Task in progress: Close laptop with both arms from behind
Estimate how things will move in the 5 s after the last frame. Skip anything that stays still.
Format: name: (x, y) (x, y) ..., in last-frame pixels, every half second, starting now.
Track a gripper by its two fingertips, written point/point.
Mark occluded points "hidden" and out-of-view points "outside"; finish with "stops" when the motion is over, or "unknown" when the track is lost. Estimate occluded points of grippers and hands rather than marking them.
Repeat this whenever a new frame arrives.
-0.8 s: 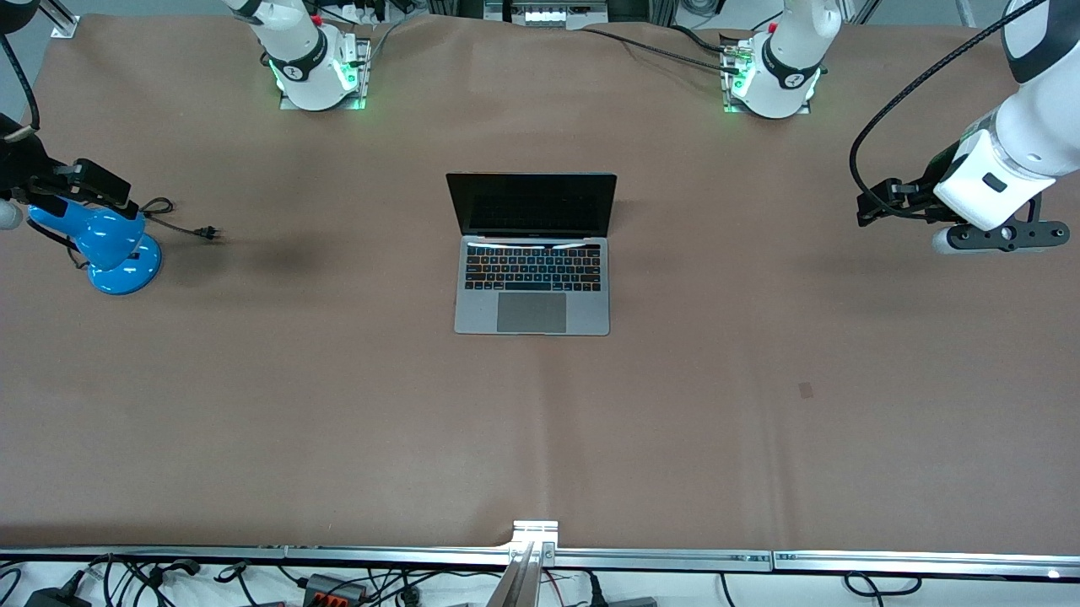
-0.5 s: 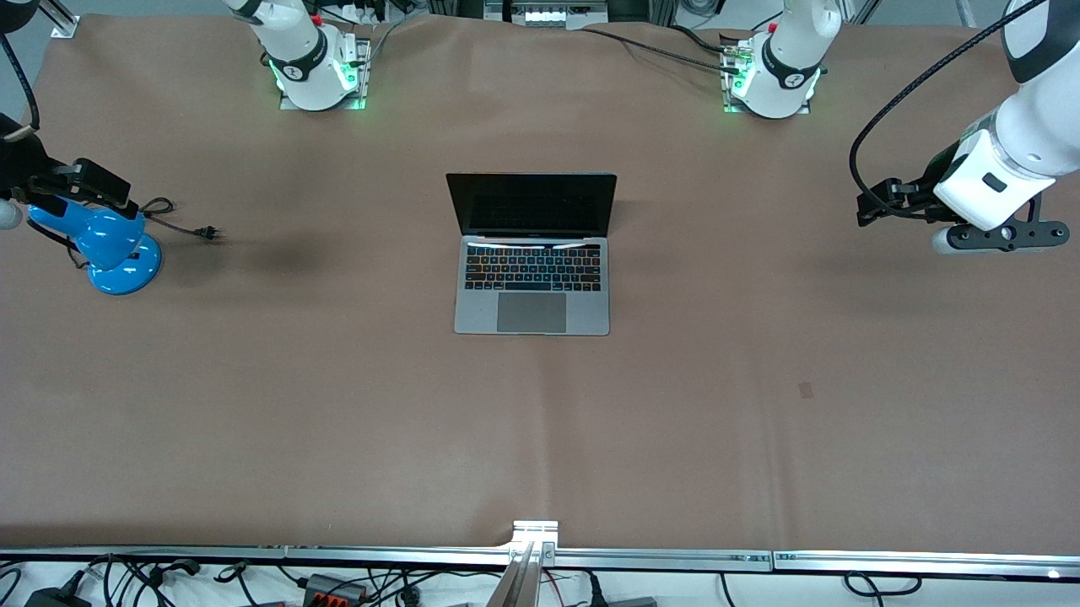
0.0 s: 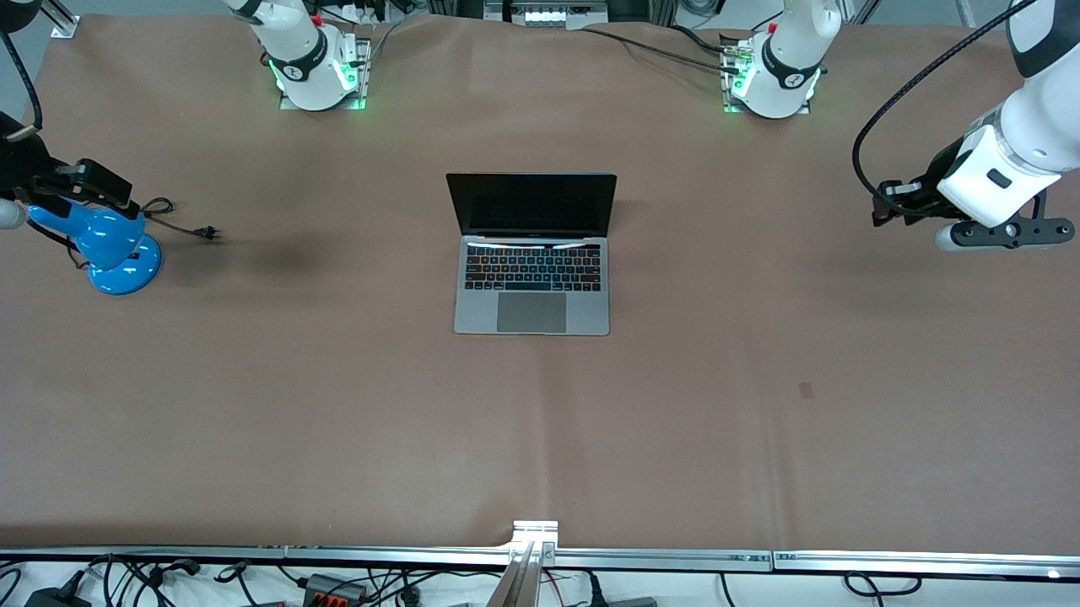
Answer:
silver laptop: (532, 253) (532, 253) (532, 253) (532, 253) (532, 253) (532, 253) (532, 261) (532, 271) (532, 281) stops
robot's left gripper: (875, 220)/(906, 219) (873, 209)/(874, 209) (761, 216)/(761, 216) (666, 179)/(667, 179) (616, 134)/(616, 135) (604, 151)/(605, 151) (600, 168)/(601, 169) (601, 211)/(602, 211) (601, 261)/(602, 261) (601, 288)/(601, 288) (601, 292)/(601, 292)
robot's right gripper: (71, 213)/(134, 215) (107, 218)/(122, 218) (141, 219)/(142, 219) (298, 200)/(298, 200) (404, 160)/(405, 160) (463, 122)/(463, 122) (473, 164)/(473, 164) (461, 197)/(461, 197) (465, 233)/(465, 233) (470, 278)/(470, 278) (476, 301)/(476, 301)

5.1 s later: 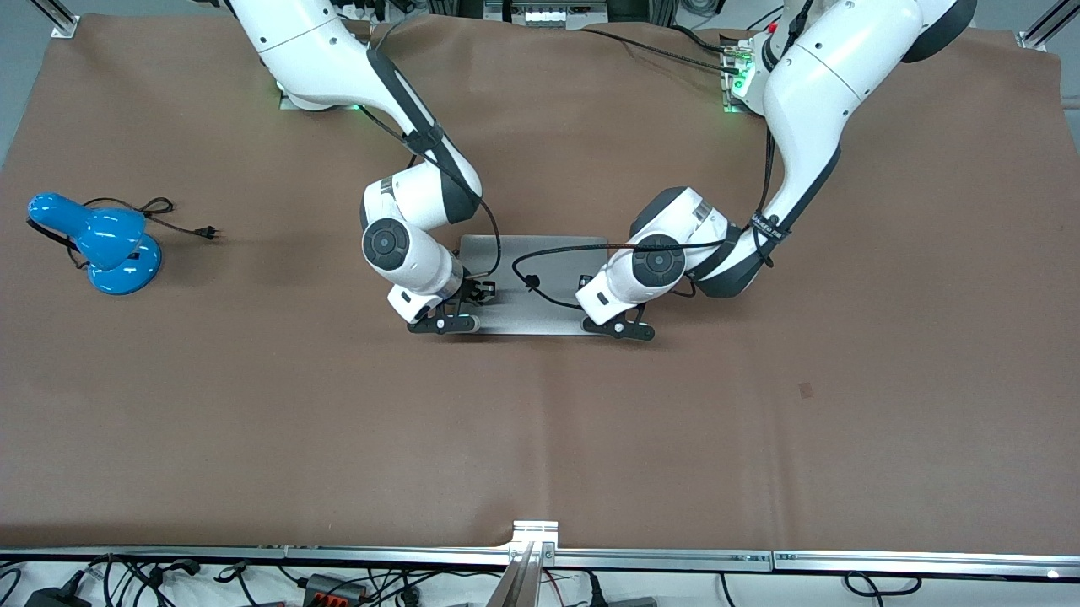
robot's left gripper: (603, 293)/(603, 293) (599, 302)/(599, 302) (640, 305)/(641, 305) (722, 295)/(726, 295) (846, 251)/(882, 250) (874, 222)/(940, 217) stops
robot's right gripper: (477, 302)/(478, 302) (478, 302)/(479, 302) (449, 315)/(449, 315) (372, 293)/(373, 293) (292, 283)/(334, 281) (190, 301)/(253, 304) (73, 300)/(138, 308) (64, 283)/(131, 285) (75, 228)/(141, 230) (75, 216)/(142, 218) (75, 216)/(141, 218)

